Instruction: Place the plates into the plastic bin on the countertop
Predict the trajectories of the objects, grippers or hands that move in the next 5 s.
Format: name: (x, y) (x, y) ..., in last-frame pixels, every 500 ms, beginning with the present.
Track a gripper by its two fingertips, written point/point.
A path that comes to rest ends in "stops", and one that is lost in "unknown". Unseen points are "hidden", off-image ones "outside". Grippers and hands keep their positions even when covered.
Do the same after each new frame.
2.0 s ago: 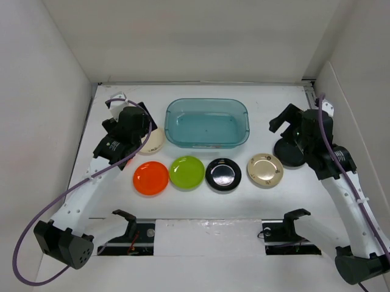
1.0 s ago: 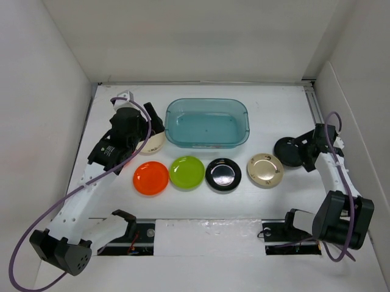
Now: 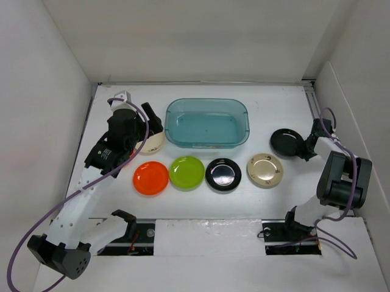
black plate: (287, 142) (280, 130) (235, 95) (212, 114) (209, 121) stops
robot's left gripper: (137, 128)/(159, 119) (138, 128)/(160, 120) (140, 130)/(162, 122) (131, 112)/(151, 99) (128, 125)/(144, 111) (124, 127)/(140, 115) (114, 129)/(131, 115) (129, 148)/(148, 137) (136, 145)/(154, 135) stops
robot's right gripper: (299, 155)/(299, 155) (292, 139)/(292, 139) (250, 102)/(250, 102) (227, 117)/(227, 117) (216, 116)/(227, 122) (210, 121)/(223, 124) (200, 148)/(213, 148) (223, 167)/(236, 170) (242, 174)/(253, 181) (238, 176)/(246, 181) (237, 173)/(237, 173)

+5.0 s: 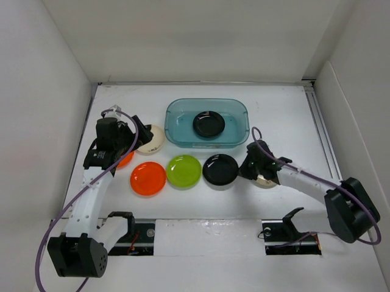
glossy black plate: (221, 170) (225, 147) (216, 118) (209, 123) (208, 123) (208, 123) (208, 123) (208, 123) (208, 123) (208, 123) hidden
beige patterned plate: (265, 170) (265, 170) (265, 170) (265, 170) (265, 170) (265, 169) (264, 168) (265, 160) (259, 131) (220, 112) (211, 120)
robot's right gripper: (237, 173)/(237, 173) (243, 150)/(243, 150) (231, 120)/(231, 120) (221, 113)/(235, 120) (274, 138)/(286, 154) (280, 156)/(289, 173) (271, 167)/(279, 179) (273, 168)/(273, 168) (286, 141)/(286, 141) (232, 111)/(232, 111) (218, 117)/(226, 121)

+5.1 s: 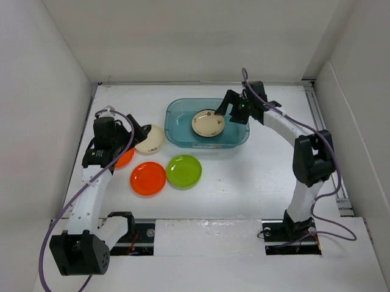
green plate: (183, 171) (183, 171) (183, 171) (184, 164) (196, 134) (215, 113) (209, 120) stops
orange plate: (148, 178) (148, 178) (148, 178) (146, 179) (146, 179) (146, 179) (146, 179) (146, 179) (146, 179) (150, 169) (165, 148)
robot's left gripper: (128, 143)/(146, 132) (128, 143)/(146, 132) (128, 144)/(147, 133) (129, 144)/(147, 133) (129, 144)/(147, 133) (129, 144)/(147, 133) (129, 145)/(147, 133) (124, 145)/(142, 133) (117, 145)/(135, 132) stops
robot's right gripper: (216, 113)/(230, 120) (199, 154)/(213, 153) (196, 174)/(205, 175) (202, 170)/(202, 170) (215, 128)/(215, 128) (230, 117)/(230, 117) (216, 115)/(231, 121) (177, 165)/(190, 161) (159, 178)/(168, 177) (161, 177)/(161, 177) (181, 140)/(181, 140)

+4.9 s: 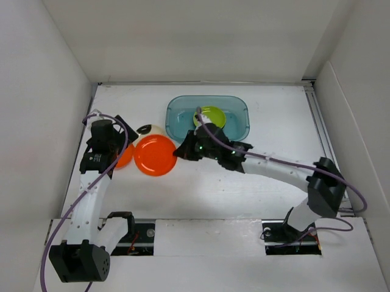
orange plate: (155, 155) (214, 116) (209, 119) stops
orange plate: (118, 152) (118, 152) (118, 152) (118, 152) (118, 152) (118, 151) (119, 144) (119, 114) (159, 115) (199, 116) (209, 117)
robot's left gripper: (115, 146)/(133, 132) (114, 144)/(131, 128) (119, 153)/(134, 136) (120, 172)/(130, 152) (119, 177)/(124, 158) (115, 166)/(116, 160) (115, 158)/(115, 157) (110, 121)/(111, 120) (180, 95)/(180, 94) (191, 108)/(199, 104) (137, 98)/(150, 82)
robot's right gripper: (175, 152)/(175, 152) (228, 118)/(228, 118) (218, 111)/(233, 119) (194, 119)/(208, 120) (192, 128)/(205, 127) (195, 128)/(207, 126) (199, 127)/(211, 125) (206, 122)/(218, 120) (225, 112)/(236, 113) (229, 116)/(241, 117) (227, 118)/(241, 118)

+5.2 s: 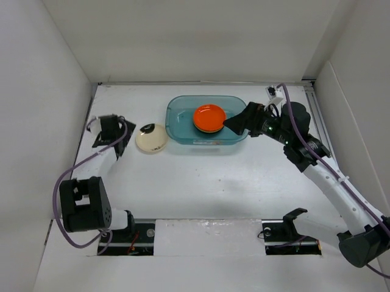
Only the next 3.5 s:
cream plate with dark patch: (152, 137) (151, 135) (150, 132) (149, 122) (160, 109) (208, 113) (209, 115) (210, 116)
robot's left gripper: (123, 144)/(132, 126) (131, 152)/(137, 140) (136, 143)/(138, 140) (134, 141)/(134, 140) (146, 110)/(146, 110) (194, 113)/(195, 113) (179, 104)/(196, 94) (117, 124)/(138, 109)
robot's right gripper: (224, 121)/(237, 121) (222, 124)/(235, 123) (221, 124)/(234, 123) (220, 125)/(232, 124) (223, 121)/(236, 123) (230, 119)/(242, 121) (230, 121)/(246, 123) (259, 121)/(280, 125)

